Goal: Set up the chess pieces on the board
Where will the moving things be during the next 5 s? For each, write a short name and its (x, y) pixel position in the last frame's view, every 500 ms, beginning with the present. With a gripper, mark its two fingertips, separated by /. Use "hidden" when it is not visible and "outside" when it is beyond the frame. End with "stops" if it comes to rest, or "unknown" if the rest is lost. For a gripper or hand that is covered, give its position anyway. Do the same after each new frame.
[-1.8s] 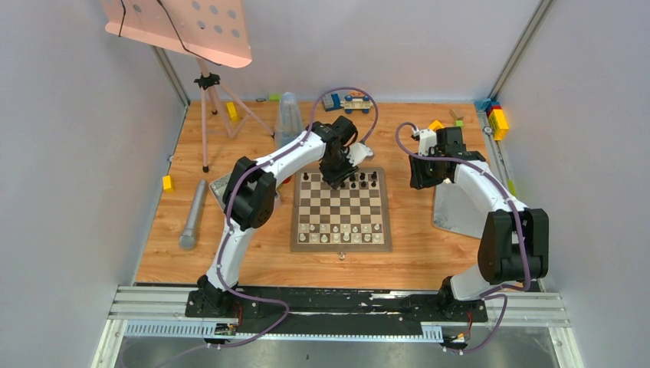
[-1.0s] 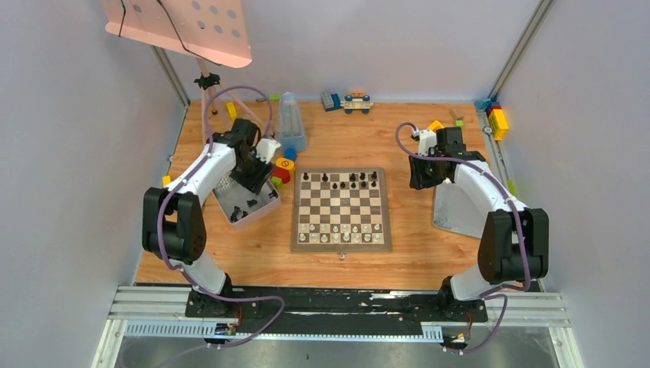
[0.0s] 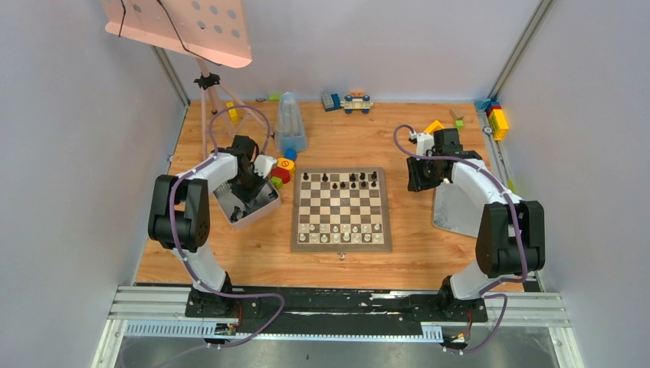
black chess knight: (251, 202) (247, 193) (251, 188) (281, 183) (311, 180) (316, 176) (316, 176) (315, 176) (320, 167) hidden hidden
robot's left gripper: (246, 202)/(251, 205) (244, 194)/(247, 196) (249, 186)/(253, 189) (287, 182)/(289, 185) (308, 178)/(311, 181) (310, 175)/(313, 178) (312, 176)/(314, 179) (311, 177)/(313, 180) (304, 173)/(314, 190) (268, 163)/(286, 182) (249, 166)/(269, 183)
robot's right gripper: (409, 189)/(415, 187) (409, 189)/(415, 187) (408, 189)/(414, 187) (372, 169)/(377, 166) (331, 170)/(335, 169) (318, 174)/(320, 175) (315, 174)/(316, 174) (314, 175)/(314, 176) (320, 170)/(320, 170) (323, 150)/(324, 149) (311, 166)/(311, 165)

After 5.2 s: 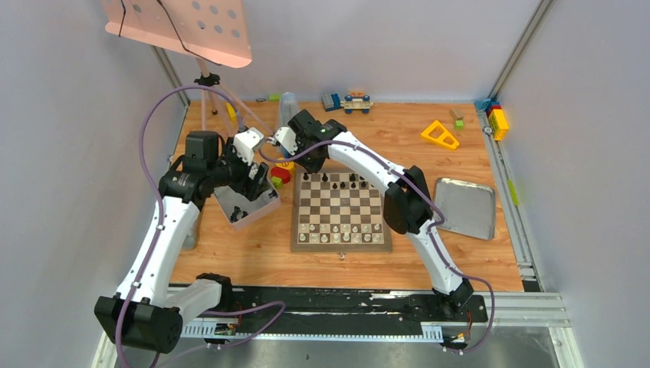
tall black chess piece: (236, 212) (236, 212) (236, 212) (236, 212) (236, 212) (236, 212) (236, 212) (236, 212) (236, 212) (236, 209) (245, 196)
robot's left gripper: (249, 168)/(269, 185) (249, 168)/(269, 185) (249, 168)/(269, 186) (249, 168)/(269, 186) (249, 169)/(269, 186) (248, 169)/(269, 186) (227, 171)/(251, 186) (227, 191)/(243, 203) (230, 203)/(240, 211) (233, 208)/(236, 210) (242, 187)/(242, 187)
robot's right gripper: (313, 171)/(313, 169) (318, 171)/(318, 170) (318, 176)/(318, 174) (318, 176)/(318, 175) (316, 178)/(317, 175) (316, 180)/(318, 174) (310, 172)/(315, 162) (316, 157)/(322, 147) (328, 171)/(333, 164) (329, 173)/(333, 167) (325, 163)/(329, 159)

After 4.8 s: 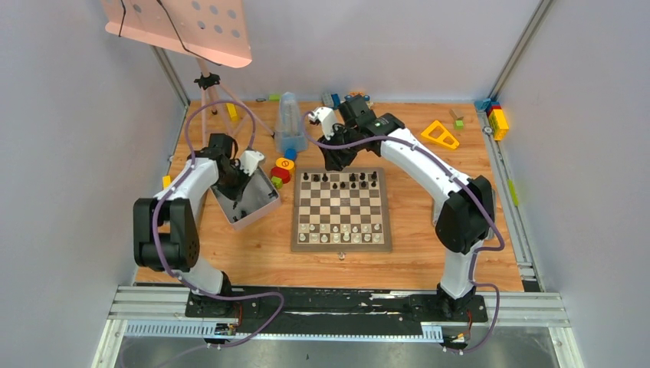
tall black chess piece: (236, 202) (263, 184) (287, 169) (301, 162) (303, 160) (303, 160) (303, 160) (305, 162) (314, 169) (323, 182) (328, 191)
robot's left gripper: (238, 199)/(238, 199) (264, 172)/(265, 173) (293, 166)/(293, 166) (301, 154)/(301, 154) (304, 155)/(305, 155) (304, 155)/(305, 155) (304, 155)/(304, 154) (301, 156)/(305, 153) (291, 150)/(303, 159) (307, 169)/(306, 196) (324, 178)/(317, 199)
robot's right gripper: (328, 168)/(332, 163) (313, 162)/(317, 158) (317, 171)/(322, 166) (310, 165)/(317, 160) (305, 162)/(312, 159) (303, 163)/(307, 162) (303, 163)/(304, 163) (303, 163)/(304, 163) (318, 176)/(319, 175) (327, 193)/(327, 192) (328, 196)/(329, 195)

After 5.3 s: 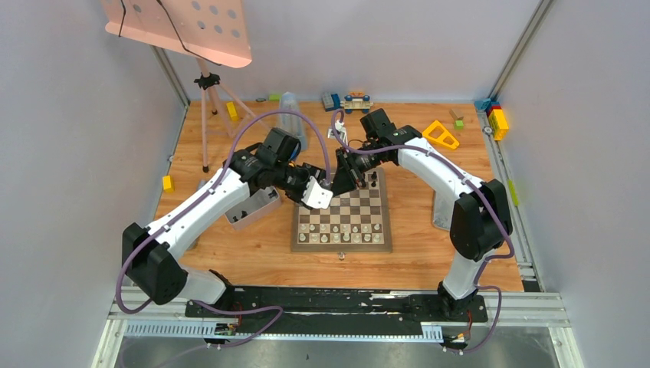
tall black chess piece: (329, 191) (330, 191) (334, 191) (339, 190) (341, 187) (341, 186) (341, 185) (340, 179) (339, 166) (337, 162) (334, 167)
robot's left gripper: (325, 181)/(318, 198) (323, 186)/(320, 192) (323, 188)/(323, 194) (338, 192)/(339, 197) (341, 188)/(342, 193) (340, 188)/(341, 192) (339, 186)/(341, 190) (339, 185)/(341, 191) (296, 160)/(310, 181) (267, 165)/(285, 185) (265, 167)/(283, 187)
robot's right gripper: (328, 195)/(328, 194) (328, 195)/(328, 194) (339, 182)/(342, 176) (344, 173)/(348, 161) (341, 182)/(343, 172) (340, 183)/(341, 177) (340, 183)/(341, 180) (341, 181)/(341, 180) (341, 155)/(343, 153) (336, 159)/(338, 157) (336, 168)/(337, 166)

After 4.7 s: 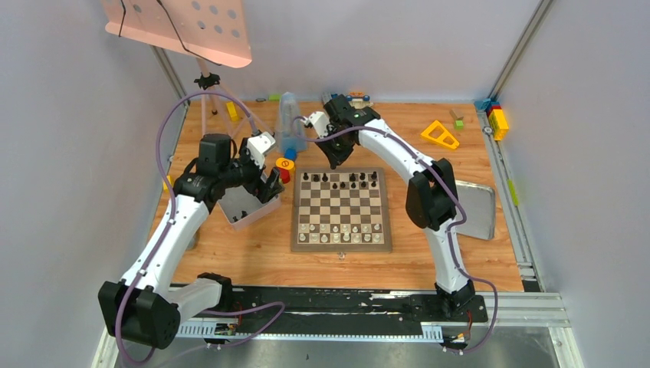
square metal tin: (245, 197) (245, 197) (245, 197) (245, 197) (245, 197) (245, 197) (245, 197) (245, 197) (246, 199) (249, 207) (252, 215)
robot's left gripper: (265, 168)/(283, 188) (264, 168)/(282, 188) (263, 168)/(281, 188) (262, 168)/(281, 188) (262, 168)/(281, 188) (261, 167)/(280, 187) (258, 169)/(278, 189) (250, 187)/(264, 210) (256, 208)/(262, 226) (259, 235)/(257, 255) (246, 198)/(252, 219)
robot's right gripper: (334, 165)/(336, 163) (337, 169)/(339, 166) (336, 172)/(338, 170) (335, 174)/(337, 172) (335, 176)/(337, 173) (335, 177)/(336, 174) (332, 180)/(338, 170) (326, 164)/(337, 150) (342, 165)/(354, 153) (356, 166)/(368, 155) (362, 163)/(374, 153)

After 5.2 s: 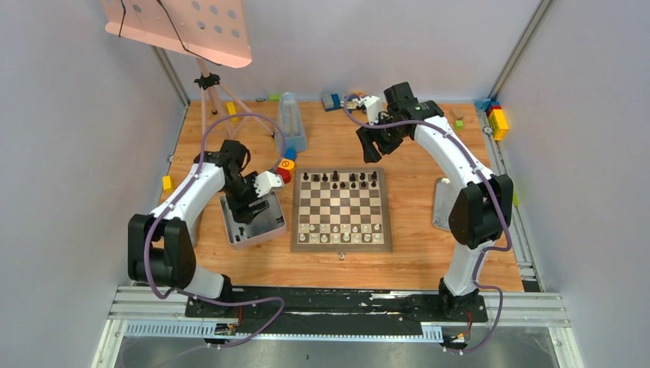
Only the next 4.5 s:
robot's left gripper: (244, 204)/(250, 223) (236, 220)/(246, 236) (236, 226)/(243, 234) (247, 219)/(248, 220) (258, 205)/(260, 207) (255, 203)/(262, 211) (254, 207)/(259, 213) (255, 206)/(258, 209) stops
robot's right gripper: (366, 161)/(378, 151) (365, 162)/(377, 153) (365, 164)/(376, 155) (365, 164)/(375, 155) (365, 164)/(375, 155) (364, 165)/(375, 156) (364, 167)/(375, 158) (364, 169)/(375, 161) (363, 169)/(372, 161) (349, 165)/(357, 158)

